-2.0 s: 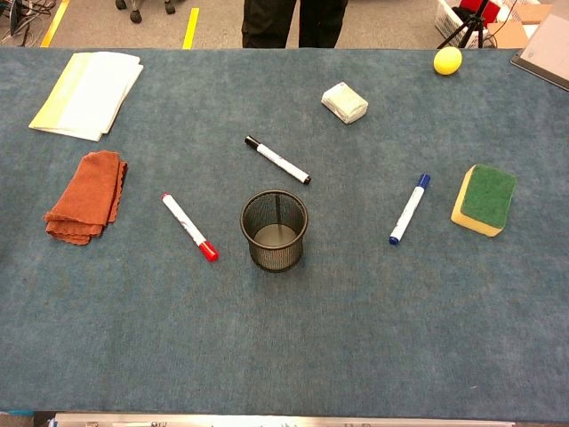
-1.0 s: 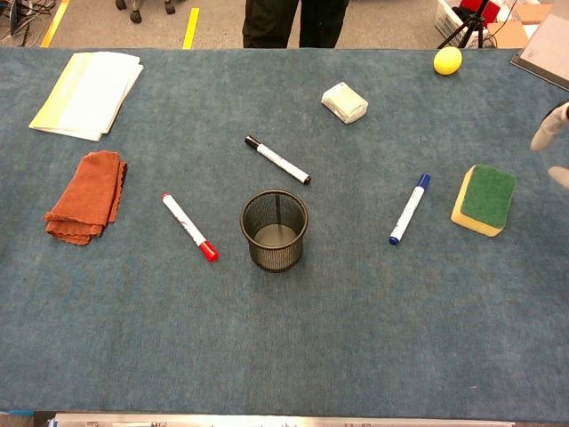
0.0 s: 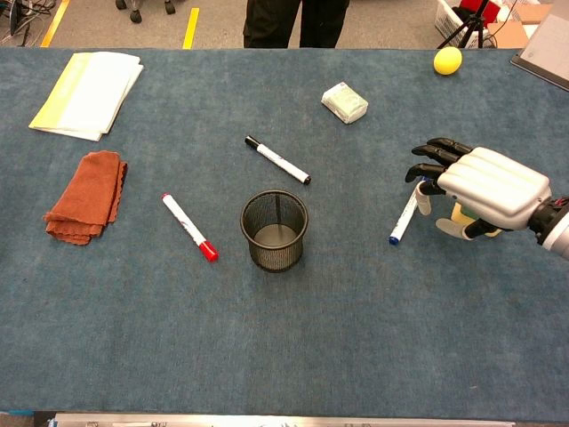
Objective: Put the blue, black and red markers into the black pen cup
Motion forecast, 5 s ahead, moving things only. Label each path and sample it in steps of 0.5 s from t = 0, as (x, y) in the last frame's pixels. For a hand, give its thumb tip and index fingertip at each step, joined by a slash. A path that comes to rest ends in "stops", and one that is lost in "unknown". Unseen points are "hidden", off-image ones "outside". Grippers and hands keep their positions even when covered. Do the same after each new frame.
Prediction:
blue marker: (410, 209) (410, 209) (410, 209) (412, 209) (401, 197) (357, 174) (305, 176) (269, 208) (271, 229) (276, 237) (276, 237)
right robot hand: (438, 223)/(426, 213) (420, 230)/(406, 218) (410, 230)/(397, 219) (408, 231)/(397, 221) (395, 216)/(387, 205) (352, 188)/(346, 172) (303, 187)/(296, 167) (265, 216)/(258, 195) (271, 210)/(246, 164) (320, 168)/(294, 115) (357, 157)/(341, 121)

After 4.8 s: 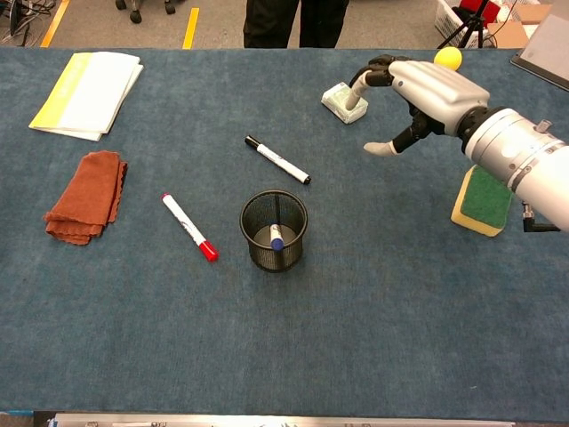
black marker: (278, 160) (278, 160) (278, 160) (278, 161) (282, 161) (283, 163) (283, 164) (284, 163) (286, 161) (304, 164) (336, 162)
right robot hand: (366, 147)/(349, 108) (342, 171)/(328, 142) (322, 188)/(310, 167) (315, 194)/(303, 179) (345, 168)/(335, 153) (333, 170)/(323, 153) (318, 177)/(309, 158) (316, 172)/(309, 157) (319, 167)/(314, 155) (338, 162)/(332, 152) (363, 157)/(347, 136)

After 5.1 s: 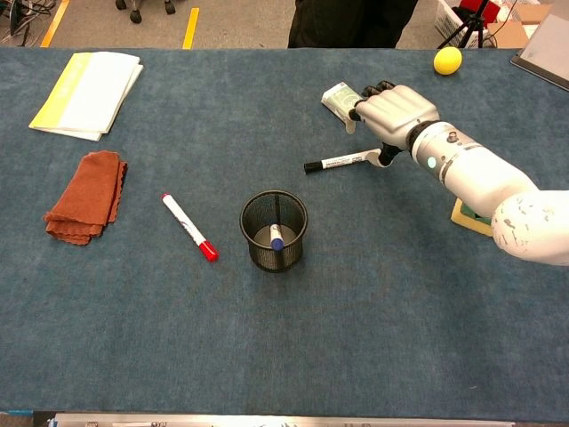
black marker: (342, 161) (342, 161) (342, 161) (342, 161) (343, 163) (318, 154) (262, 148) (235, 165) (242, 193) (256, 218) (259, 222)
right robot hand: (368, 156)/(350, 132) (333, 176)/(317, 158) (329, 171)/(318, 157) (337, 168)/(327, 157) (337, 170)/(330, 161) (316, 160)/(309, 150) (266, 156)/(257, 140) (239, 171)/(228, 152) (244, 198)/(232, 178) (264, 170)/(236, 110) (353, 140)/(323, 85)

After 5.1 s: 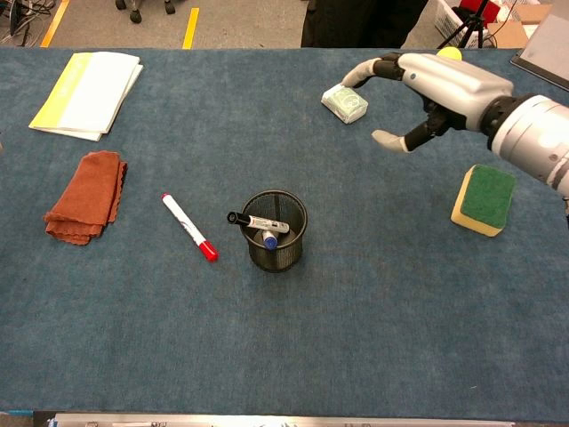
red marker: (190, 227) (190, 227) (190, 227) (190, 227) (190, 227) (190, 227) (190, 227) (187, 230) (185, 233) (189, 219) (206, 195)
left robot hand: outside (65, 199)/(98, 170) (115, 213)/(150, 191) (157, 230)/(191, 211) (180, 236)/(212, 220) (186, 246)/(215, 230) (190, 254)/(214, 240) (192, 255)/(208, 246) (193, 256)/(205, 249) (197, 236)/(209, 227) (212, 203)/(224, 190)
right robot hand: (374, 134)/(344, 84) (476, 109)/(452, 53) (527, 94)/(507, 36) (542, 92)/(524, 36) (553, 90)/(536, 35) (562, 87)/(547, 33) (567, 85)/(559, 28) outside outside outside outside

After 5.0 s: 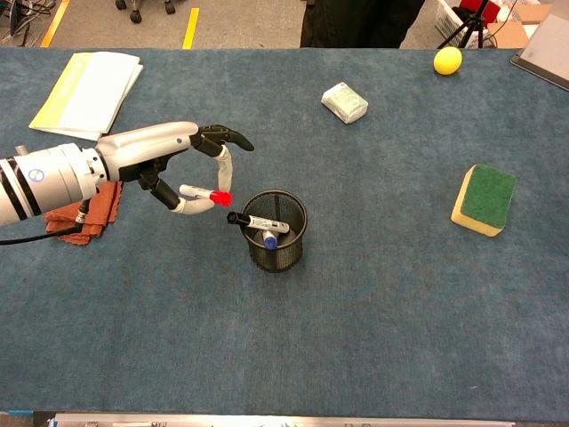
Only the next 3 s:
red marker: (206, 195) (229, 182) (252, 165) (280, 165) (293, 173) (272, 184) (282, 206)
left robot hand: (212, 203)/(224, 190) (236, 181)/(247, 167) (260, 156)/(269, 134) (290, 154)/(296, 133) (302, 158)/(306, 138) (277, 167)/(285, 147) (219, 164)/(244, 119)

